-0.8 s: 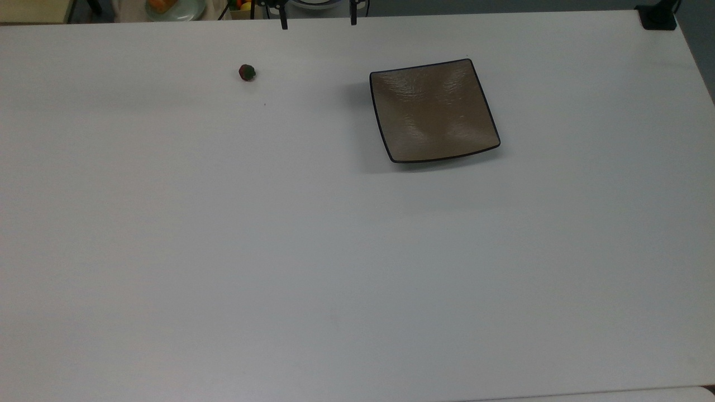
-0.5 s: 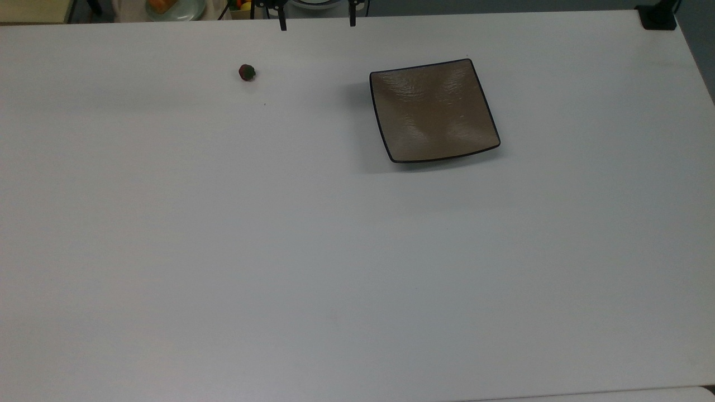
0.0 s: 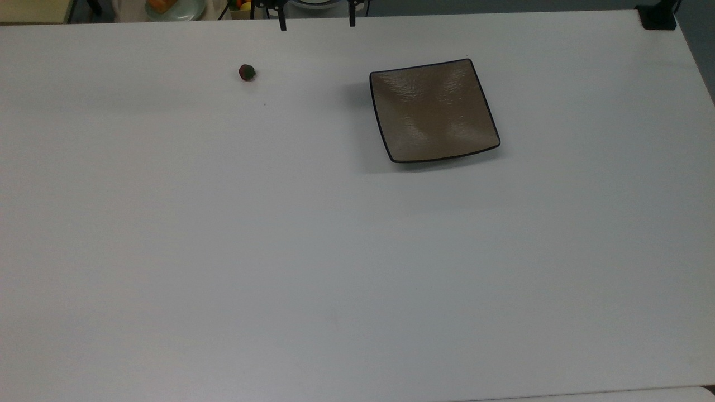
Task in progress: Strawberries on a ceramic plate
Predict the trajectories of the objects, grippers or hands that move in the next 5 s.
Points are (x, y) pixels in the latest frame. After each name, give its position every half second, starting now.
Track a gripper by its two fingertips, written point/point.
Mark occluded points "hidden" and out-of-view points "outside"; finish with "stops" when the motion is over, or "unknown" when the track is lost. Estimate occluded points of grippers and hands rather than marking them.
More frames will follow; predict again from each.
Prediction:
gripper: (287, 27)/(349, 23) (288, 26)/(350, 22) (287, 27)/(347, 14) (249, 35)/(300, 7) (225, 27)/outside (239, 30)/outside (248, 44)/(283, 12) (236, 67)/(269, 39) (228, 83)/(260, 57) (232, 82)/(253, 65) (237, 77)/(247, 69)

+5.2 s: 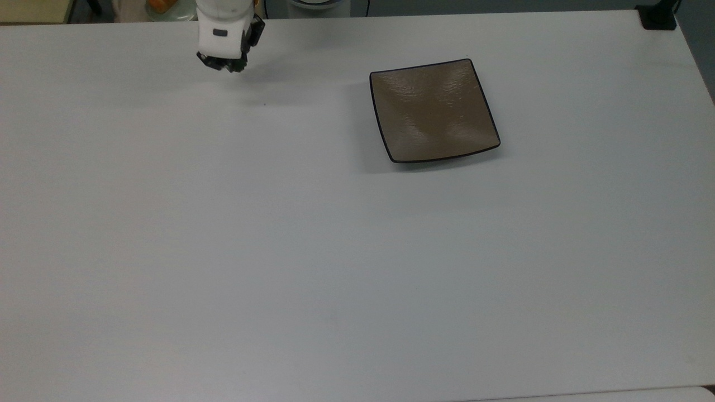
strawberry: (237, 64) (223, 21) (245, 6) (321, 21) (390, 57) (422, 97) (429, 112) (433, 118) (437, 118) stops
gripper: (230, 68)/(241, 60) (214, 27)/(229, 19) (237, 12)/(254, 5) (314, 22)/(331, 16) (382, 59)/(398, 55) (413, 97)/(428, 93) (421, 112)/(435, 108) (426, 120)/(440, 116) (415, 120)/(457, 109) (411, 102)/(459, 91) (337, 42)/(395, 40)

